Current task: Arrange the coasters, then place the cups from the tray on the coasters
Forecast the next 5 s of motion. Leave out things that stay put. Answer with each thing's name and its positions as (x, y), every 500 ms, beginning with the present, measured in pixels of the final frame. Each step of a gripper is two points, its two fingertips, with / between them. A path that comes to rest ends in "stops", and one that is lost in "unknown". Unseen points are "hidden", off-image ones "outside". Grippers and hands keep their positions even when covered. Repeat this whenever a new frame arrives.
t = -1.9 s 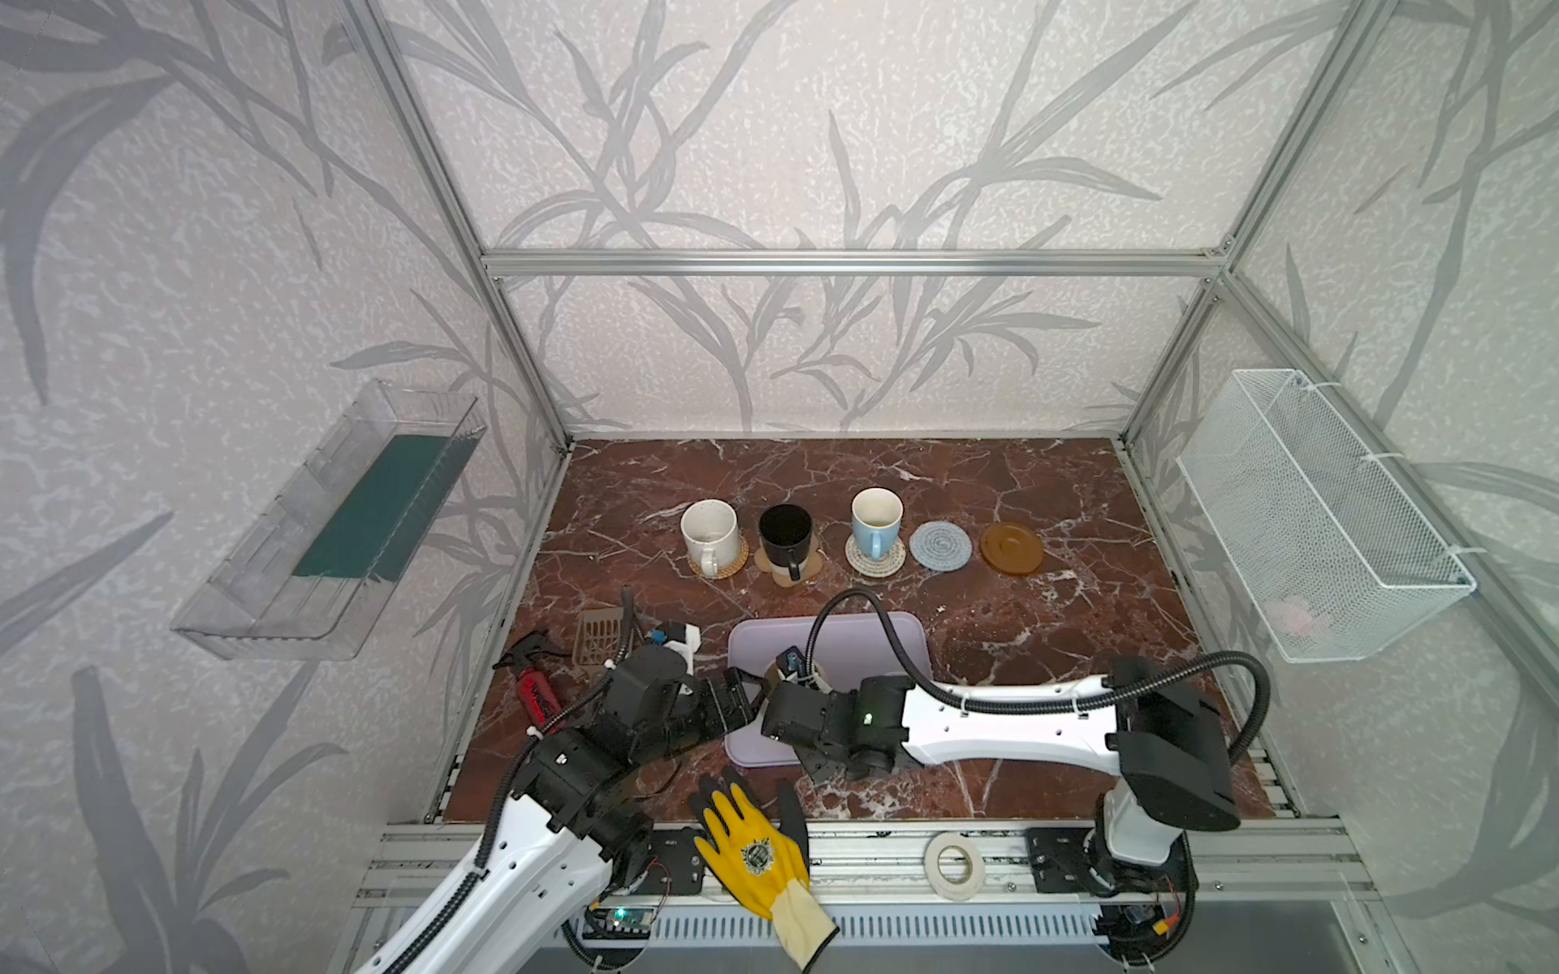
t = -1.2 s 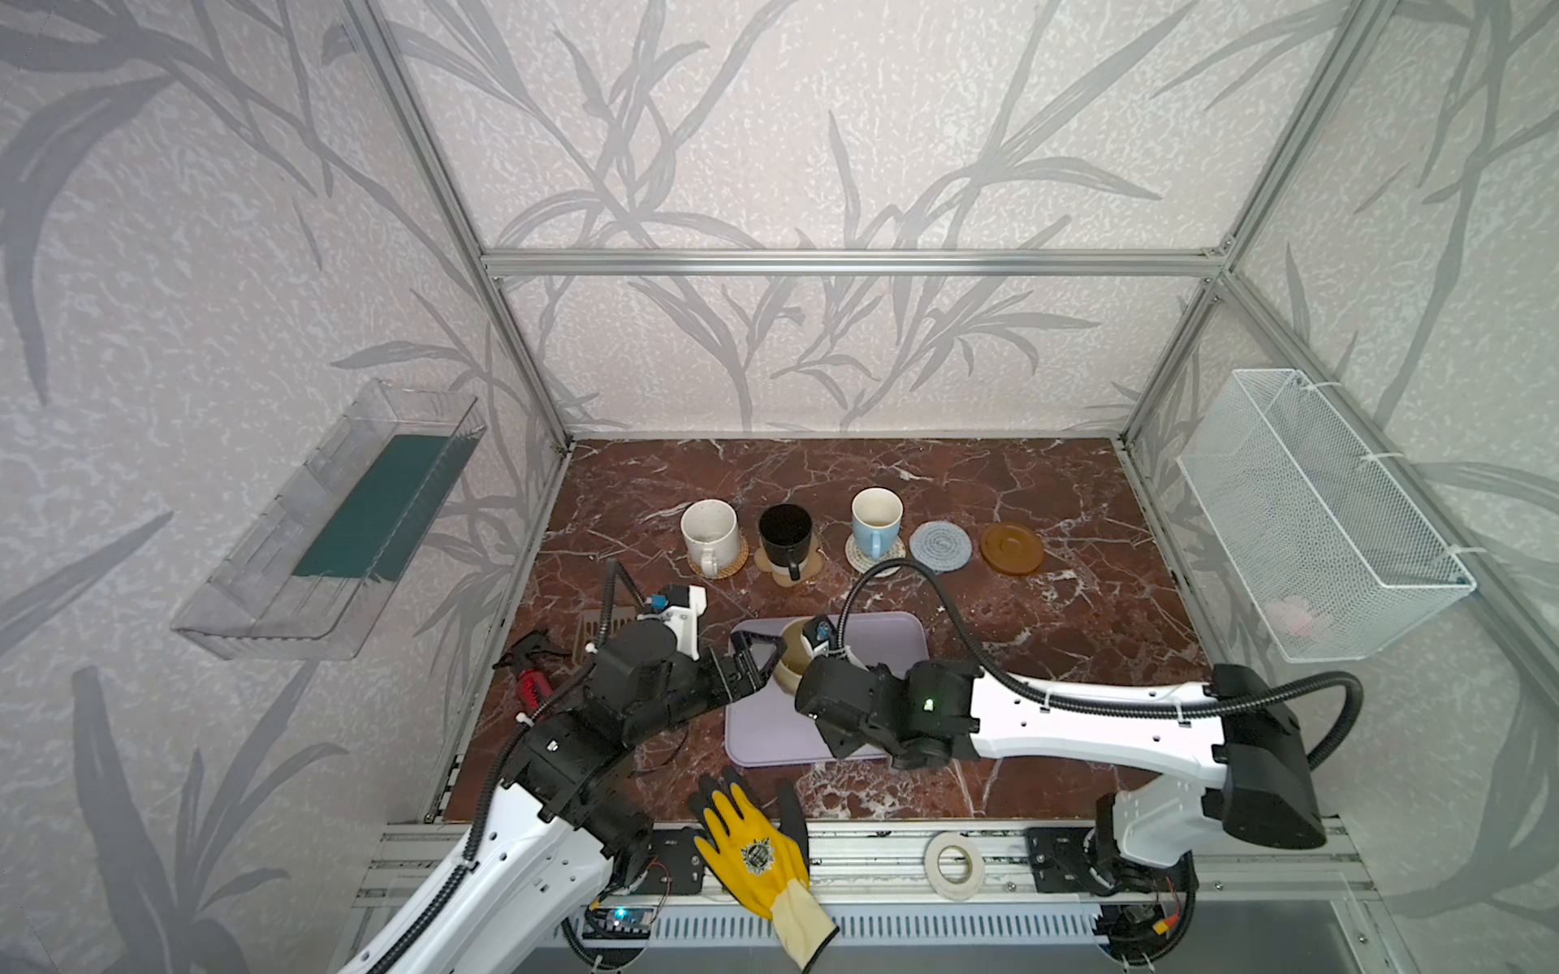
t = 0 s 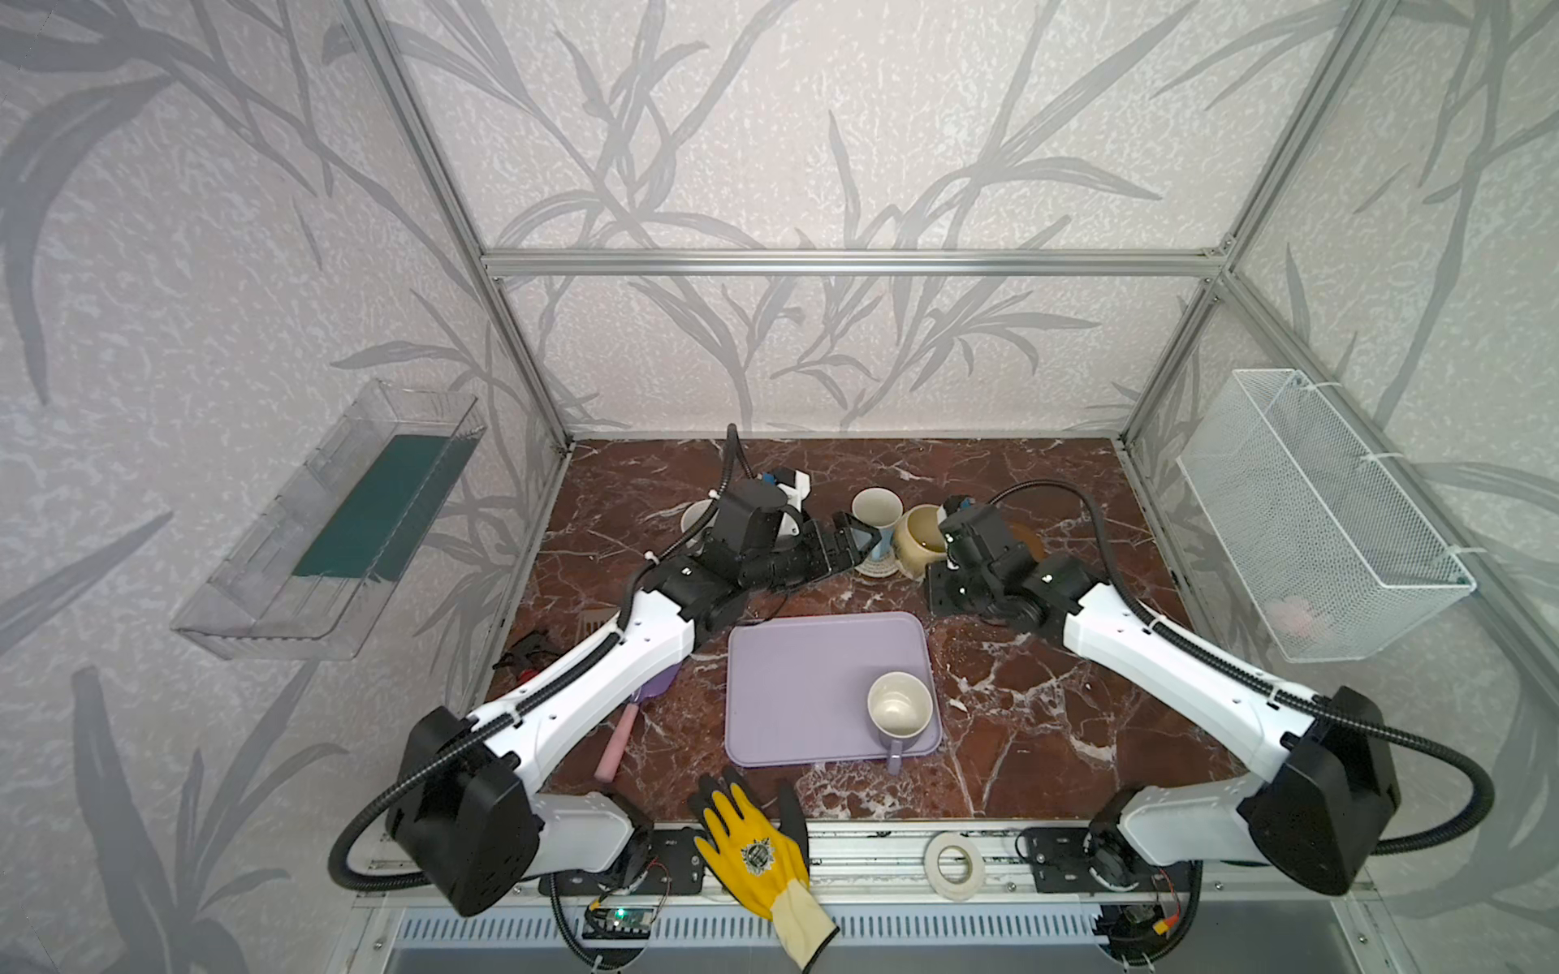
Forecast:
beige mug: (923, 541) (940, 538) stops
robot's left gripper: (832, 557)/(879, 536) (857, 547)/(906, 527) (863, 536)/(914, 519) (861, 532)/(913, 516) (861, 536)/(913, 521) (864, 534)/(915, 519) (862, 542)/(914, 528) (842, 583)/(892, 571) (820, 653)/(872, 643) (804, 698)/(855, 684) (803, 708)/(852, 695)
robot's right gripper: (927, 583)/(939, 582) (948, 579)/(958, 578) (954, 558)/(964, 558) (950, 557)/(960, 556) (950, 562)/(960, 561) (942, 564)/(966, 563) (933, 555)/(991, 553) (949, 586)/(1009, 582) (936, 676)/(994, 659) (904, 758)/(961, 723) (889, 756)/(944, 735)

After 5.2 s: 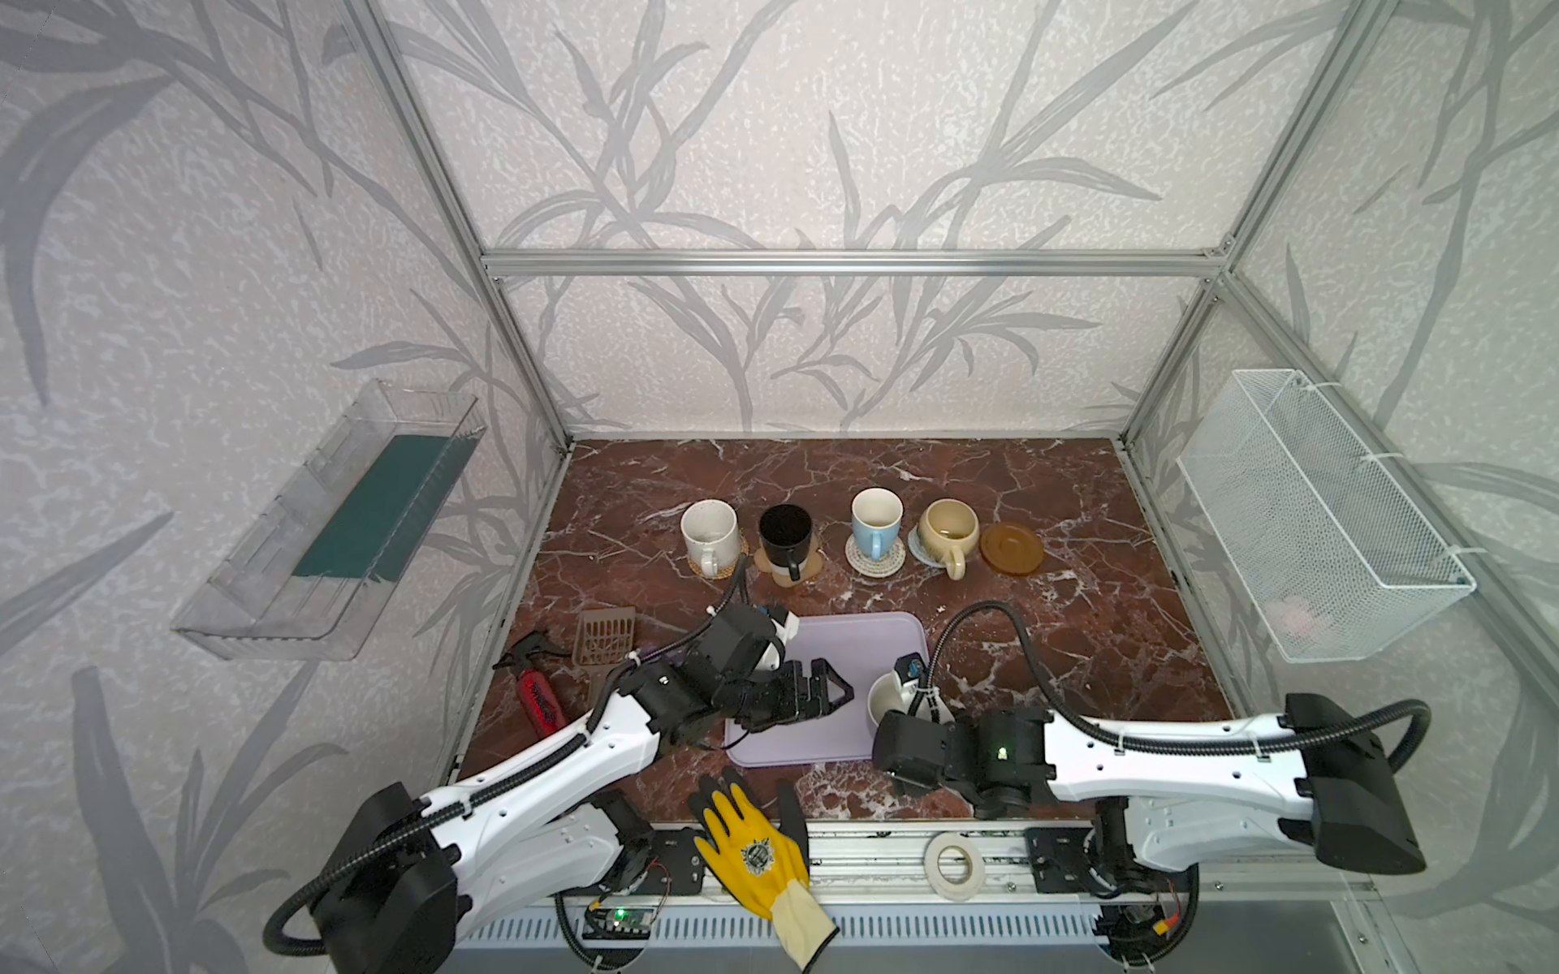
lavender mug with cream interior: (899, 709) (899, 706) (896, 699) (896, 696) (894, 694) (895, 689) (902, 670) (914, 640) (941, 606) (977, 583) (998, 558)
robot's left gripper: (802, 709)/(852, 695) (802, 711)/(852, 697) (803, 709)/(852, 694) (807, 710)/(856, 695) (807, 709)/(856, 694) (807, 701)/(855, 685) (817, 680)/(859, 660) (826, 659)/(865, 642) (834, 636)/(872, 622) (851, 607)/(895, 599) (877, 575)/(927, 570)
robot's right gripper: (889, 750)/(937, 733) (897, 746)/(928, 737) (902, 741)/(924, 734) (902, 745)/(920, 739) (904, 743)/(915, 739) (905, 741)/(916, 737) (908, 724)/(918, 720) (917, 691)/(927, 687) (950, 651)/(961, 647) (983, 629)/(994, 628) (1003, 600)/(1013, 600)

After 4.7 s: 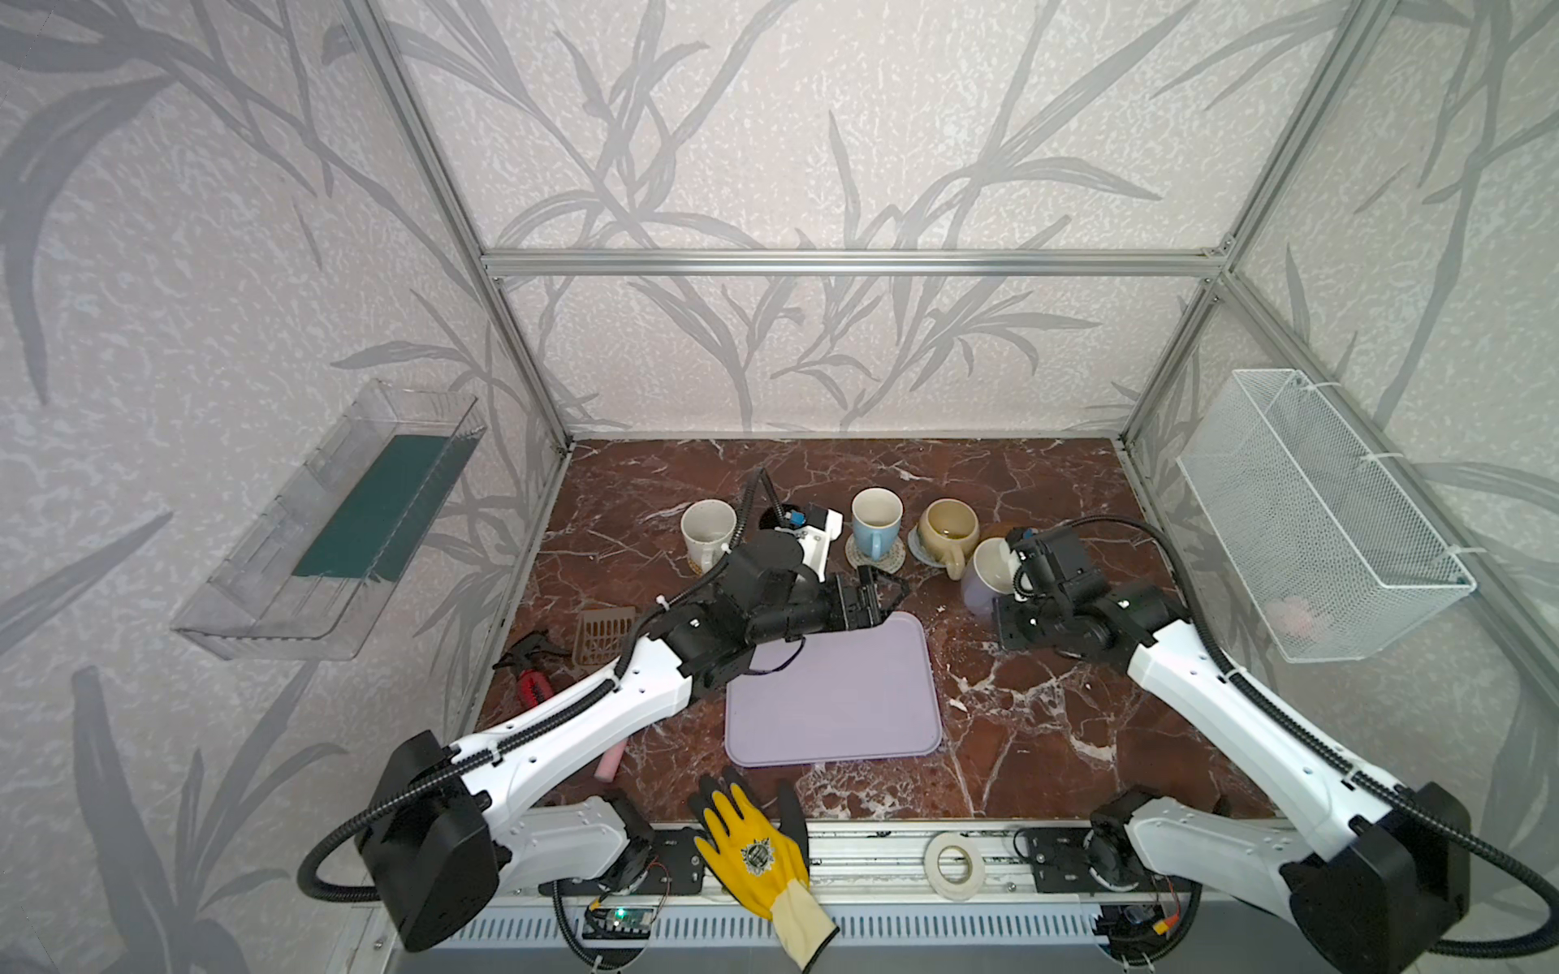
lavender mug with cream interior: (991, 575) (1003, 547) (1017, 534) stops
robot's left gripper: (863, 595)/(909, 588) (888, 569)/(939, 564) (918, 537)/(972, 534) (931, 532)/(985, 530) (933, 535)/(987, 535) stops
robot's right gripper: (996, 621)/(1006, 620) (1005, 590)/(1015, 590) (1018, 575)/(1028, 576) (1018, 551)/(1027, 552) (1015, 560)/(1025, 561) (1016, 560)/(1026, 561) (1015, 560)/(1025, 561) (1015, 561)/(1025, 562) (1015, 562)/(1025, 563) (1014, 563)/(1027, 565) (1001, 563)/(1046, 568)

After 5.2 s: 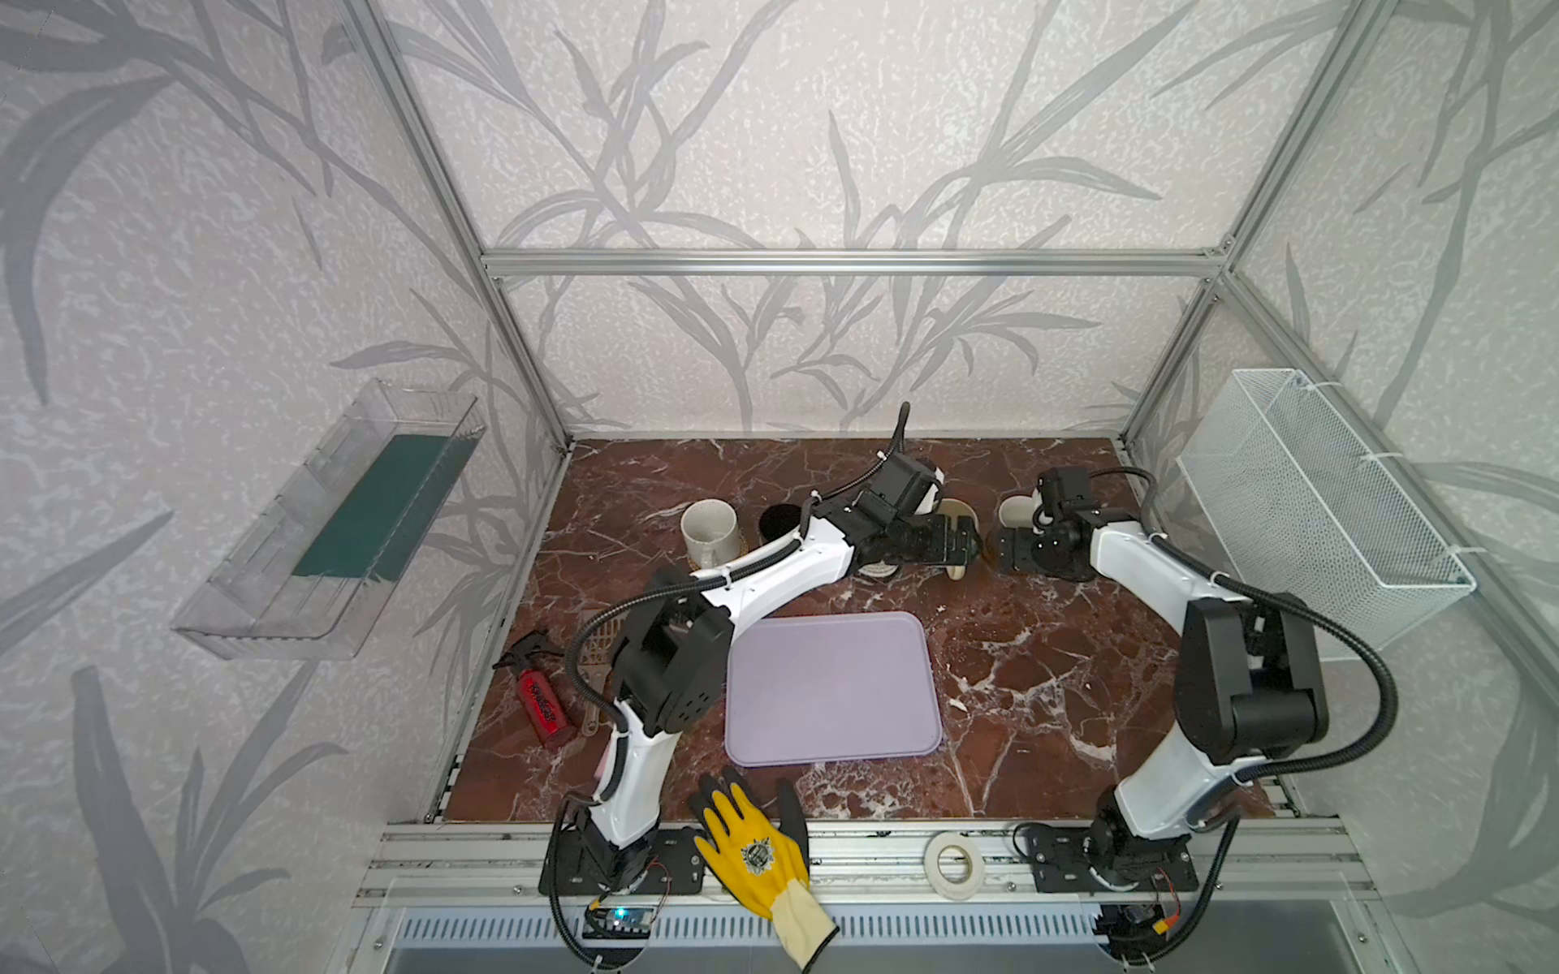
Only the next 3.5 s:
robot's left gripper: (928, 548)/(983, 548) (882, 566)/(939, 569) (796, 587)/(857, 593) (710, 601)/(773, 610) (655, 592)/(721, 599) (624, 593)/(687, 590) (622, 575)/(682, 571) (615, 571)/(675, 564)
robot's right gripper: (1001, 558)/(1059, 566) (1003, 570)/(1064, 578) (1013, 602)/(1076, 609) (1016, 611)/(1076, 614) (1015, 603)/(1074, 600) (1017, 576)/(1077, 573) (1011, 573)/(1068, 572) (1004, 568)/(1064, 564)

